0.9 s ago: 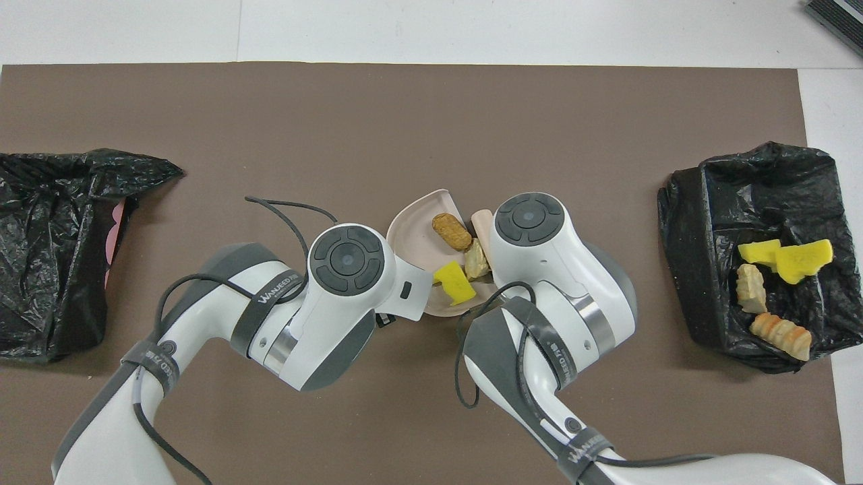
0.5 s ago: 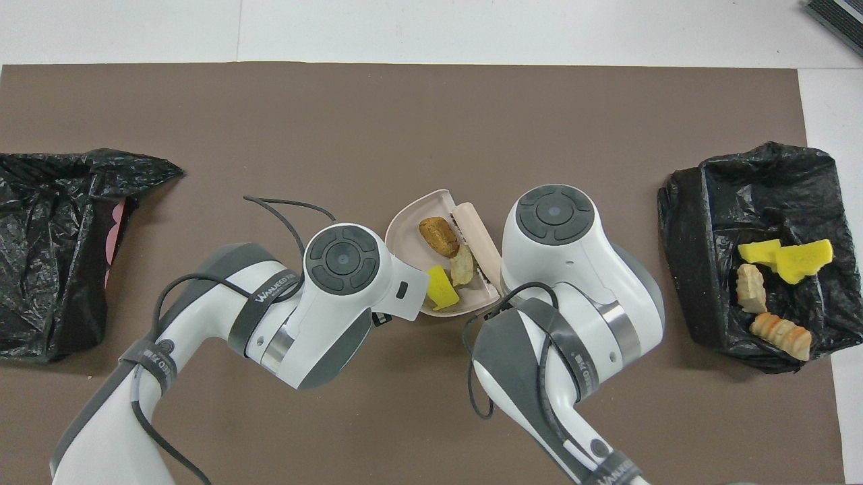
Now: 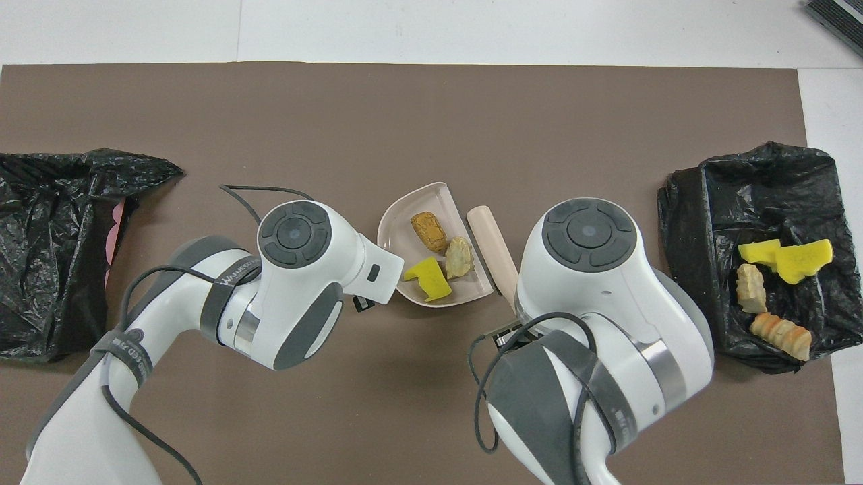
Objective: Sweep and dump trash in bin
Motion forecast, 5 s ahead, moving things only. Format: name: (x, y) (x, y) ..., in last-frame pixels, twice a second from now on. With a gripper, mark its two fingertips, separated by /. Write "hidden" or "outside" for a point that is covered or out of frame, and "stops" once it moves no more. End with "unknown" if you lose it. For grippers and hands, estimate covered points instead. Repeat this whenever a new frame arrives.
beige dustpan: (415, 251) (393, 222) (333, 189) (210, 190) (86, 207) (14, 230) (6, 224) hidden hidden hidden (98, 205)
beige hand brush: (508, 283) (490, 308) (455, 334) (428, 365) (418, 391) (421, 404) stops
brown nugget: (429, 232) (405, 205) (344, 171) (225, 173) (103, 187) hidden (38, 218) (37, 221) (36, 222) hidden hidden
yellow sponge piece: (429, 279) (403, 254) (339, 224) (215, 228) (87, 245) hidden hidden (3, 255) stops
pale striped pastry piece: (458, 257) (435, 234) (376, 204) (255, 208) (130, 225) hidden (24, 271) (37, 274) (47, 276) stops
robot's left gripper: (363, 279)/(357, 263) (334, 251)/(329, 235) (262, 216)/(257, 199) (123, 203)/(121, 184) outside outside outside outside outside outside outside
robot's right gripper: (544, 338)/(529, 344) (510, 363)/(495, 365) (466, 392)/(451, 392) (442, 422)/(425, 422) (430, 451)/(416, 451) (434, 462)/(420, 463) (435, 466)/(413, 466) (451, 420)/(405, 414) (511, 321)/(458, 304) (624, 242)/(559, 230) (697, 238)/(623, 228)

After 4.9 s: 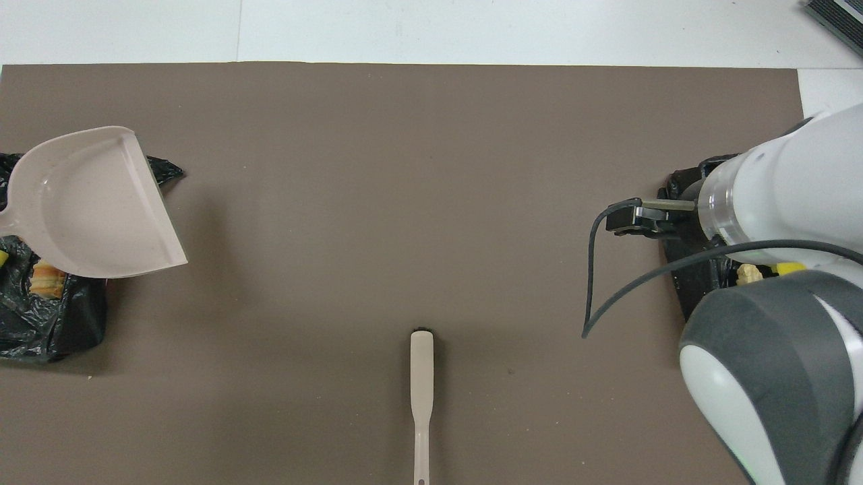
beige dustpan: (81, 205) (206, 205) (337, 207) (400, 213) (432, 218) stops
robot's left gripper: outside (140, 257)/(123, 243) (305, 268)/(285, 261) (407, 265)/(390, 261) (432, 264)/(416, 263) (430, 248)/(381, 247) (327, 195)/(270, 195) (226, 188)/(163, 183) (141, 213)/(69, 205) (108, 230)/(33, 222) (98, 240)/(20, 231)
robot's right gripper: (695, 236)/(621, 226) (750, 249)/(669, 237) (819, 243)/(732, 235) (828, 241)/(742, 231) (839, 243)/(753, 236) stops

